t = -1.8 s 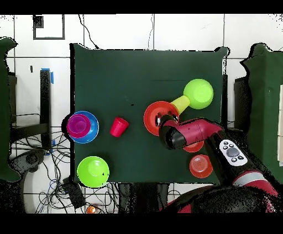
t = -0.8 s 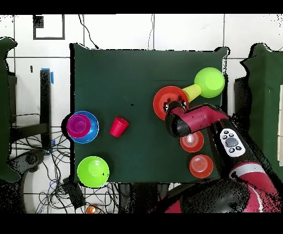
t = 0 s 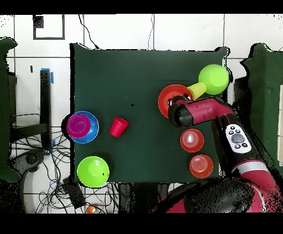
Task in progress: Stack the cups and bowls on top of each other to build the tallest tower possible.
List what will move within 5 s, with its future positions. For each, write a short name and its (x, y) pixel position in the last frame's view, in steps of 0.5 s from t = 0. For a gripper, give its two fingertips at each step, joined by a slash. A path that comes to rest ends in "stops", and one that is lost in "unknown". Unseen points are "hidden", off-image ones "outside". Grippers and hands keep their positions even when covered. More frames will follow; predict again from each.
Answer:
large red bowl: (176, 102) (177, 102) (178, 103) (179, 103) (181, 105) (185, 109) (189, 115) (190, 119) (190, 121) stops
small red bowl: (192, 140) (192, 140) (192, 140) (192, 140) (192, 140) (192, 141) (193, 144) (193, 148) (194, 150) stops
small red bowl: (201, 166) (201, 166) (201, 166) (201, 166) (201, 166) (201, 166) (201, 166) (202, 170) (203, 171) stops
gripper: (176, 97)/(184, 94) (177, 97)/(185, 95) (178, 97)/(186, 95) (178, 98)/(186, 96) (181, 99)/(189, 98) (185, 103)/(193, 102) (188, 109)/(196, 108) (189, 113)/(197, 113) (188, 116)/(196, 115) (188, 117)/(195, 117) (187, 118)/(195, 117)

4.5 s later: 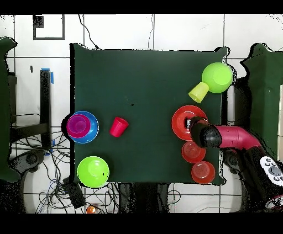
large red bowl: (190, 123) (189, 123) (188, 124) (185, 125) (177, 126) (167, 127) (161, 130) (158, 131) (157, 131) (156, 131) (155, 130)
gripper: (188, 117)/(195, 117) (187, 118)/(195, 117) (186, 118)/(194, 117) (182, 119)/(190, 119) (174, 120)/(182, 119) (164, 121)/(171, 120) (156, 124)/(164, 124) (154, 125)/(162, 126) (153, 125)/(161, 127) stops

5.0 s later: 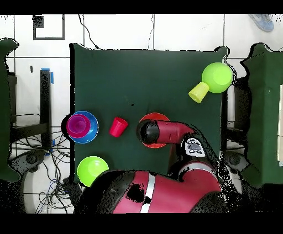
large red bowl: (156, 130) (150, 128) (147, 126) (143, 125) (139, 124) (136, 124) (133, 123) (129, 122) (126, 120) (127, 120) (149, 129)
red cup: (119, 127) (119, 127) (118, 127) (116, 126) (111, 124) (108, 124) (106, 123) (104, 122) (103, 122) (103, 122) (107, 121)
gripper: (151, 124)/(159, 127) (147, 123)/(155, 125) (138, 121)/(146, 123) (134, 121)/(142, 124) (129, 122)/(136, 125) (126, 123)/(133, 126) (122, 121)/(129, 124) (121, 120)/(128, 123) (119, 117)/(126, 120) (121, 118)/(128, 121) (143, 125)/(150, 129)

